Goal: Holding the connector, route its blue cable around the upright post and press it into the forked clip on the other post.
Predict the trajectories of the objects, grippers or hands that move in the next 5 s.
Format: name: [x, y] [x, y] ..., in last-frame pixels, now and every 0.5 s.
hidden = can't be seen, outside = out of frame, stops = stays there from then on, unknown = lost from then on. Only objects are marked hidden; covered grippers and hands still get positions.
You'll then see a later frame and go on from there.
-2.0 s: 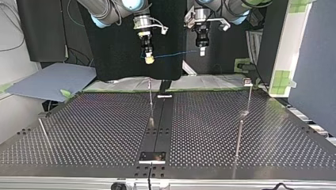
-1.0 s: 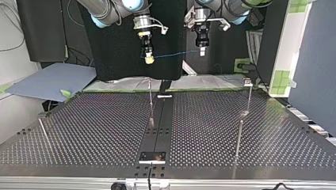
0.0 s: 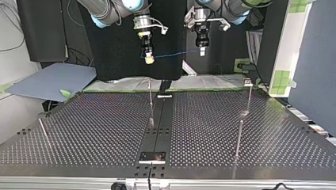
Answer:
blue cable with connector: [174, 55] [174, 55] [174, 55] [174, 55] [174, 55] [174, 55] [174, 55] [173, 57] [173, 61] [174, 66] [176, 72]
robot's left gripper: [202, 55] [202, 55] [202, 55] [202, 55] [202, 55] [202, 55] [202, 55] [201, 54] [202, 51] [201, 57] [208, 68]
robot's right gripper: [150, 60] [150, 60] [150, 60] [150, 60] [150, 60] [150, 60] [150, 61] [146, 64] [146, 66] [147, 69] [149, 81]

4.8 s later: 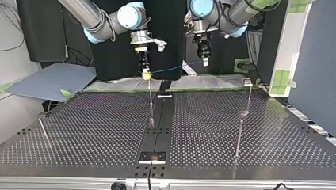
blue cable with connector: [174, 68] [179, 78] [185, 85] [194, 92] [206, 103] [210, 113] [212, 123] [216, 131] [221, 134] [217, 135] [208, 134]
robot's left gripper: [205, 65] [213, 74] [225, 83] [239, 95] [265, 110] [286, 130] [283, 144] [281, 148] [294, 156] [293, 156] [270, 152]
robot's right gripper: [147, 75] [150, 88] [152, 97] [154, 100] [156, 110] [156, 121] [157, 126] [160, 128] [162, 130] [157, 132] [152, 133]

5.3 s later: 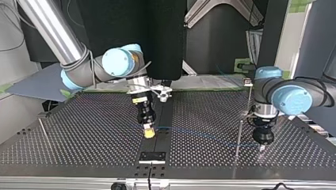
blue cable with connector: [203, 133] [203, 129] [202, 125] [202, 118] [202, 111] [201, 107] [199, 104] [198, 101] [197, 98] [195, 93] [193, 90]
robot's left gripper: [262, 149] [256, 141] [252, 138] [251, 137] [248, 135] stops
robot's right gripper: [151, 131] [154, 122] [158, 111] [161, 101] [164, 90] [164, 83] [163, 77] [158, 73] [154, 65] [151, 54] [149, 51]

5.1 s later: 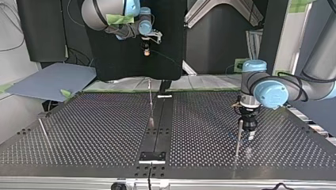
blue cable with connector: [193, 89] [193, 88] [193, 87] [193, 86] [196, 86] stops
robot's left gripper: [247, 135] [247, 135] [247, 134] [248, 134] [248, 134] [248, 134] [248, 134] [247, 133] [247, 130] [255, 115] [270, 115]
robot's right gripper: [147, 52] [144, 54] [139, 55] [135, 53] [133, 62] [127, 66] [120, 72] stops

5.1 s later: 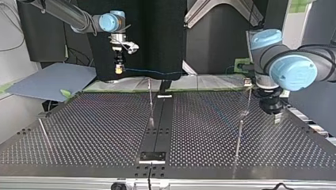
robot's left gripper: [274, 117] [281, 128] [288, 133] [272, 114] [246, 108] [250, 113] [258, 110] [259, 110] [241, 116] [230, 110] [225, 108]

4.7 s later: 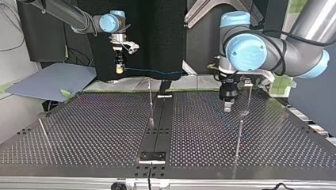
robot's left gripper: [228, 106] [225, 110] [223, 116] [217, 123] [219, 131] [216, 137] [211, 135] [207, 126] [205, 120] [202, 113] [199, 102]

